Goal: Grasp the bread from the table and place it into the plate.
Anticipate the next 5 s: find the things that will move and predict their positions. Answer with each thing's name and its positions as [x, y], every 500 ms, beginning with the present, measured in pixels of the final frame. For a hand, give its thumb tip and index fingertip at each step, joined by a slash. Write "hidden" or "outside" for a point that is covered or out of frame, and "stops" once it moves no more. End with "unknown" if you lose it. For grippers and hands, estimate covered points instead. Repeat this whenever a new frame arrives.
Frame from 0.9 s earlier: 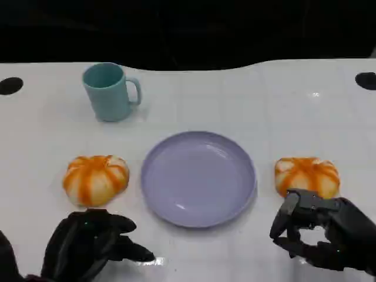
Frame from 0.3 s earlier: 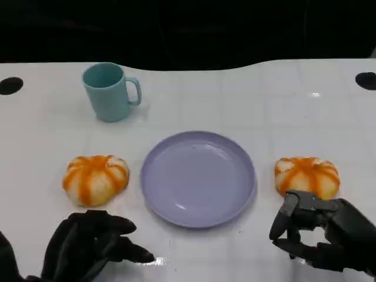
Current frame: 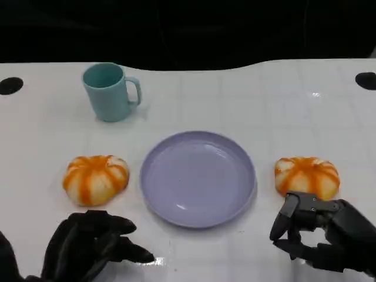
orange striped bread roll: [307, 182] [307, 182] [307, 182] [307, 182] [307, 182] [307, 182] [307, 182] [304, 175] [302, 161] [288, 150] [270, 149]
hand on the right: [274, 243]/[271, 239] [273, 240]/[271, 236] [275, 230]/[261, 211] [287, 227]/[266, 197] [298, 224]/[271, 183] [310, 221]/[276, 169] [310, 216]/[278, 170] [301, 205]/[273, 161] [294, 186]/[272, 157] [281, 179]/[263, 149] [264, 179]/[246, 149]

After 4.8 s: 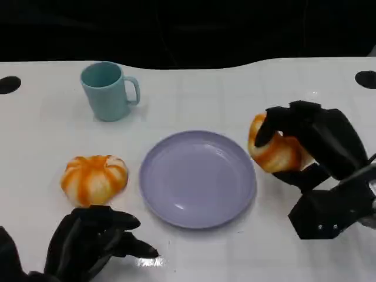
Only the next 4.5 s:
orange striped bread roll: [280, 144] [254, 156] [228, 168] [202, 182] [182, 195] stops
hand on the right: [274, 174]/[257, 145] [249, 185]/[230, 155] [225, 197]/[202, 165] [202, 204]/[178, 168] [192, 195]/[168, 145] [200, 193]/[179, 138] [220, 198]/[204, 151] [250, 210]/[238, 188] [277, 223]/[274, 218] [280, 231]/[279, 228]

